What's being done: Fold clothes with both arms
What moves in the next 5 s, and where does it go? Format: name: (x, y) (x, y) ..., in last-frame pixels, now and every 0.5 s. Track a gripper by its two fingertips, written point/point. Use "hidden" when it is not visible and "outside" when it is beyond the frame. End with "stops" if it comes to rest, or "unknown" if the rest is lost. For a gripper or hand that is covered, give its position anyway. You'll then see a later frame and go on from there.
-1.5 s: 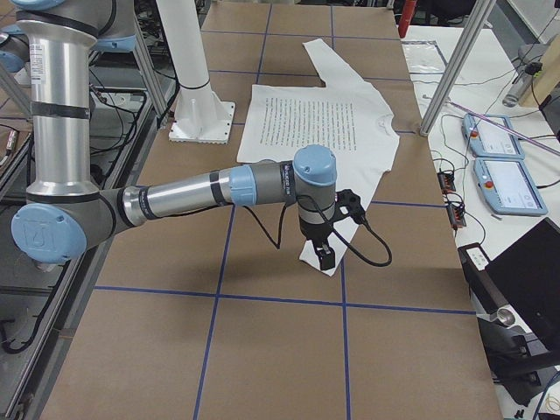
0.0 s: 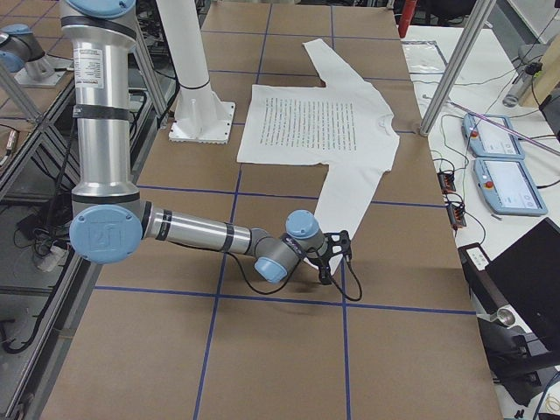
white long-sleeved printed shirt: (327, 136) (327, 136) (327, 136) (327, 135) (326, 131) (325, 128) (324, 125) stops
robot's left gripper: outside outside outside outside outside outside outside outside outside outside/(331, 4) (325, 20)/(318, 28)
robot's right gripper: (328, 258)/(330, 280) (327, 264)/(328, 279) (329, 266)/(329, 267) (343, 222)/(343, 222) (359, 150)/(359, 150) (361, 104)/(361, 105) (362, 73)/(362, 73) (351, 57)/(351, 62) (351, 53)/(350, 65) (368, 77)/(367, 90) (384, 114)/(389, 131)

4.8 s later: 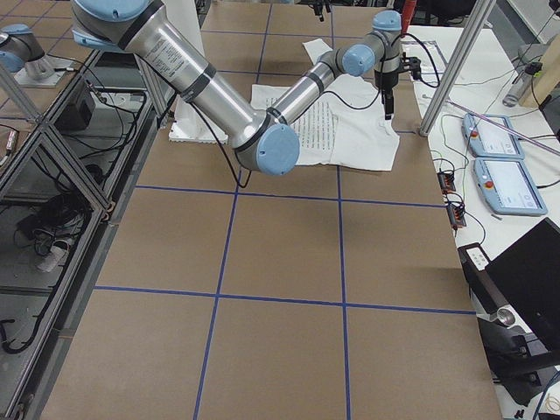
robot's left gripper: (329, 13)/(322, 22) (318, 30)/(311, 37) (312, 39)/(305, 46) (307, 42)/(301, 47) (306, 44)/(302, 47) (306, 46)/(306, 46) (331, 36)/(331, 36) (355, 40)/(355, 40) (350, 75)/(350, 75) (322, 107)/(322, 107) (315, 106)/(312, 108)
robot's right gripper: (383, 102)/(386, 117) (380, 124)/(387, 142) (376, 128)/(383, 147) (372, 129)/(379, 148) (371, 128)/(378, 147) (371, 125)/(378, 144) (370, 124)/(378, 143) (370, 125)/(378, 144) (371, 125)/(378, 144) (371, 126)/(377, 145) (368, 128)/(374, 147)

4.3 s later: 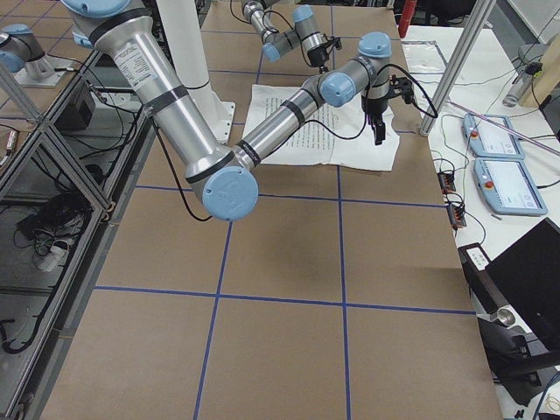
robot's left gripper: (334, 95)/(334, 95) (316, 113)/(315, 113) (317, 85)/(310, 91) (308, 62)/(302, 68) (291, 63)/(287, 70) (270, 76)/(267, 84) (255, 85)/(254, 90) (254, 87)/(253, 91) (254, 88)/(254, 88) stops
robot's right gripper: (371, 125)/(378, 144) (370, 128)/(376, 147) (363, 124)/(367, 142) (327, 121)/(327, 139) (279, 128)/(276, 145) (265, 131)/(262, 148) (264, 132)/(261, 148) (264, 132)/(261, 149) (262, 134)/(259, 150) (252, 143)/(249, 156) (250, 151)/(248, 161)

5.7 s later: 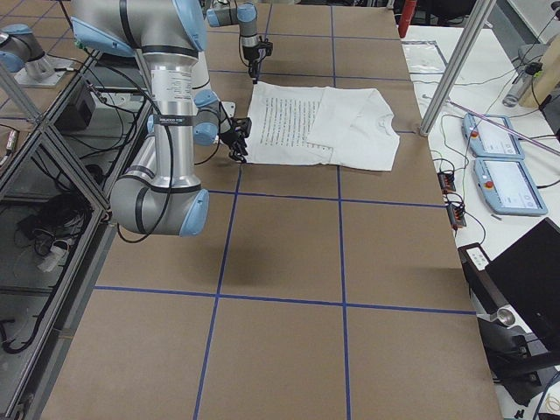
white long-sleeved printed shirt: (318, 128) (319, 127) (319, 127) (315, 126) (307, 123) (313, 124) (321, 129) (328, 133) stops
robot's left gripper: (255, 85)/(255, 85) (255, 85)/(255, 85) (255, 84)/(255, 84) (255, 78)/(255, 79) (250, 48)/(250, 48) (274, 44)/(274, 44) (314, 44)/(314, 44) (338, 65)/(338, 65) (351, 84)/(351, 84) (351, 85)/(350, 85) (330, 74)/(327, 82)
robot's right gripper: (246, 156)/(245, 163) (245, 157)/(244, 164) (243, 158)/(242, 161) (240, 150)/(240, 151) (228, 123)/(228, 123) (252, 114)/(252, 115) (298, 113)/(298, 114) (335, 127)/(335, 127) (352, 147)/(352, 148) (354, 154)/(354, 155) (351, 143)/(351, 154)

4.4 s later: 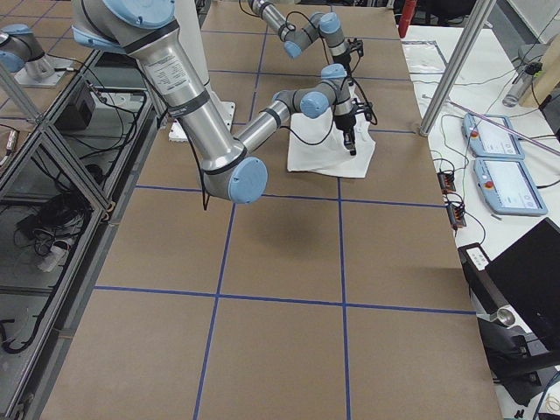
white long-sleeved printed shirt: (329, 136) (329, 136) (329, 136) (329, 135) (329, 134) (331, 119) (337, 105) (346, 103) (354, 100) stops
robot's left gripper: (351, 86)/(351, 86) (335, 74)/(333, 81) (307, 85)/(304, 92) (302, 92)/(299, 98) (301, 95)/(301, 95) (322, 79)/(322, 79) (363, 64)/(363, 64) (384, 63)/(384, 66) (380, 55)/(378, 66) (376, 51)/(373, 63) (374, 51)/(372, 62)
robot's right gripper: (354, 154)/(354, 155) (351, 145)/(351, 154) (350, 140)/(350, 153) (350, 139)/(350, 152) (350, 139)/(350, 152) (350, 138)/(350, 152) (349, 136)/(349, 150) (348, 133)/(348, 147) (353, 119)/(350, 134) (357, 112)/(354, 122) (354, 118)/(352, 126)

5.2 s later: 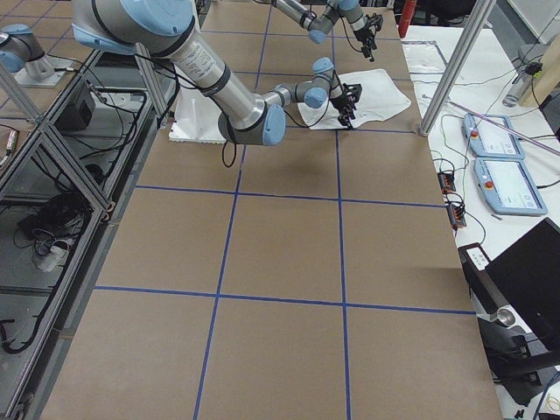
white long-sleeved printed shirt: (354, 100) (354, 100) (354, 100) (346, 110) (338, 119) (335, 123) (334, 123) (333, 123) (333, 123) (332, 126) (331, 129)
robot's right gripper: (353, 120)/(351, 129) (351, 122)/(349, 129) (349, 124)/(349, 125) (342, 126)/(342, 126) (316, 137)/(315, 138) (306, 136)/(305, 140) (324, 113)/(322, 126) (332, 105)/(329, 117) (329, 115)/(328, 119) (328, 118)/(328, 118) (325, 129)/(325, 129)

